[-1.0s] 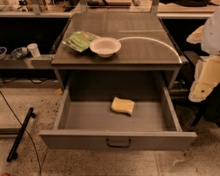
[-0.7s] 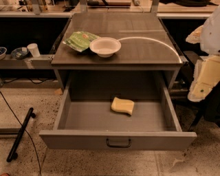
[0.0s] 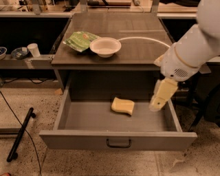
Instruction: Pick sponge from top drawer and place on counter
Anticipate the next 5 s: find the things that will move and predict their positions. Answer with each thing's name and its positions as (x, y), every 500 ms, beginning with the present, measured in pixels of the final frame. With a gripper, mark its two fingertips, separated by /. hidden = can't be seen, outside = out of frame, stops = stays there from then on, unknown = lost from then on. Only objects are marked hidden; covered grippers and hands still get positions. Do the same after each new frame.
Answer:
robot gripper: (153, 109)/(155, 63) (129, 119)/(134, 82) (113, 118)/(118, 92) (114, 116)/(117, 91) (118, 122)/(121, 86) (124, 120)/(125, 84) (127, 118)/(127, 87) (128, 117)/(127, 92) (129, 117)/(127, 97) (126, 119)/(125, 89) (123, 116)/(123, 94)

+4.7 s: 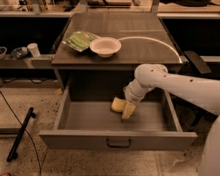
yellow sponge: (123, 106) (123, 106) (122, 104) (123, 100) (128, 91) (136, 80) (135, 59) (136, 56) (145, 47) (155, 41) (156, 43)
robot gripper: (124, 119)/(124, 89) (123, 115)/(122, 96) (122, 112)/(121, 97) (123, 107)/(120, 92) (129, 99)/(124, 83) (137, 88)/(131, 71) (133, 68)/(132, 53) (135, 64)/(134, 50) (142, 55)/(142, 42) (151, 48)/(152, 37) (151, 49)/(153, 38)

